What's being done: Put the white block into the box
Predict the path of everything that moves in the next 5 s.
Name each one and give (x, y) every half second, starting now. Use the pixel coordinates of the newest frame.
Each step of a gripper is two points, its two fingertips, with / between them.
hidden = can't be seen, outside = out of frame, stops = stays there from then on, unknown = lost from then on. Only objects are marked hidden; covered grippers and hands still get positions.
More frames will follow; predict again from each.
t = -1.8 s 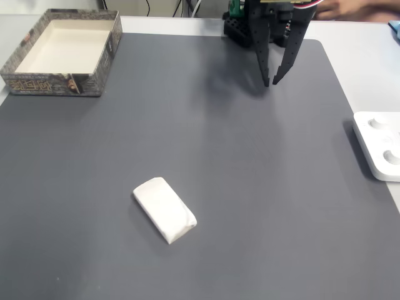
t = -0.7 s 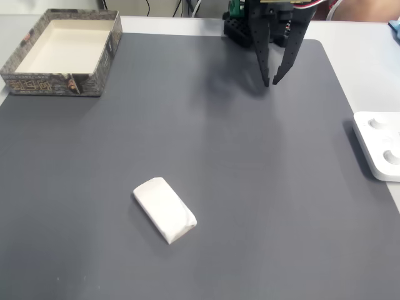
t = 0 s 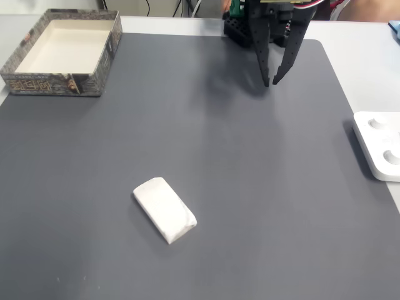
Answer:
black gripper: (267, 86)/(274, 84) (267, 86)/(274, 84) (266, 86)/(274, 84) (265, 86)/(272, 84) (264, 81)/(272, 79) (258, 64)/(266, 63) (236, 57)/(244, 55) (219, 62)/(227, 60) (202, 76)/(211, 76) (186, 95)/(194, 95) (174, 114)/(182, 114)

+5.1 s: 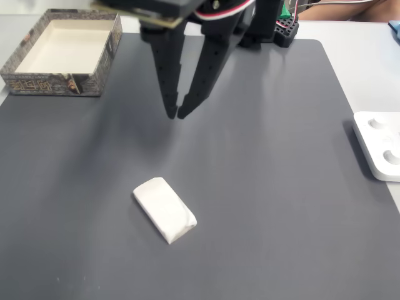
black gripper: (172, 118)/(180, 118) (157, 144)/(166, 144) (139, 150)/(149, 150) (132, 166)/(142, 166) (123, 178)/(132, 178) (131, 174)/(139, 175) (146, 174)/(155, 173) (152, 176)/(161, 175) (153, 180)/(162, 179) (151, 184)/(160, 182) (146, 189)/(156, 186)

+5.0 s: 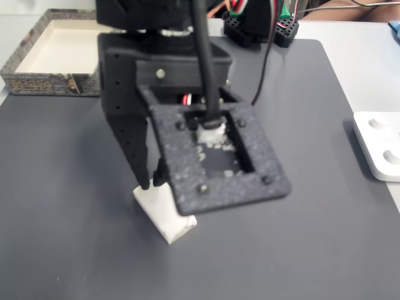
black gripper: (146, 189)/(156, 186) (144, 191)/(154, 186) (151, 186)/(159, 180) (154, 188)/(162, 182) (156, 189)/(166, 182) (160, 192)/(175, 182) (159, 194)/(186, 178) (150, 204)/(191, 182) (143, 209)/(190, 189) (138, 209)/(188, 193) (137, 211)/(186, 196)

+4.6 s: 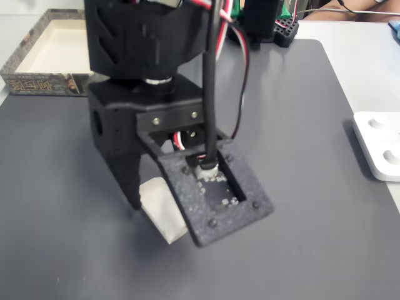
white block: (165, 209) (165, 209) (165, 209) (165, 209) (164, 210) hidden hidden hidden hidden (156, 191) (152, 181)
black gripper: (137, 209)/(188, 194) (137, 211)/(186, 196) (136, 213)/(184, 199) (137, 214)/(181, 201) (139, 213)/(175, 202) (140, 212)/(172, 202) (142, 210)/(171, 202) (143, 207)/(173, 199) (142, 201)/(172, 195) (135, 184)/(167, 178) (130, 171)/(165, 167)

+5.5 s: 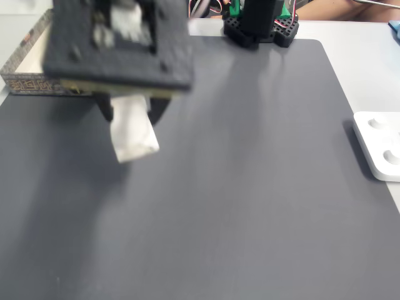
white block: (132, 127) (133, 71) (126, 44) (105, 36) (86, 36) (76, 26) (72, 36) (67, 45) (63, 54) (66, 56) (68, 58)
black gripper: (110, 121)/(152, 124) (115, 63)/(152, 68) (110, 36)/(142, 42) (93, 30)/(120, 35) (74, 31)/(101, 36) (66, 21)/(91, 26) (61, 30)/(86, 35) (56, 39)/(81, 44) (52, 48)/(76, 53) (51, 49)/(80, 54) (51, 50)/(85, 55)

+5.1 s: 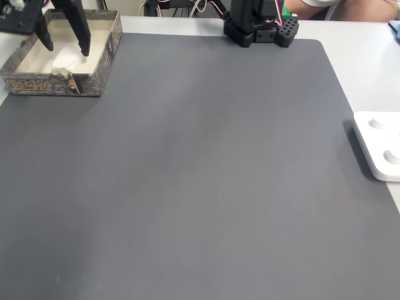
black gripper: (51, 50)/(86, 56) (60, 40)/(89, 45) (69, 30)/(91, 35) (106, 38)/(120, 40) (171, 66)/(179, 65) (237, 91)/(244, 90) (273, 85)/(281, 83) (272, 80)/(279, 78) (266, 82)/(273, 81) stops

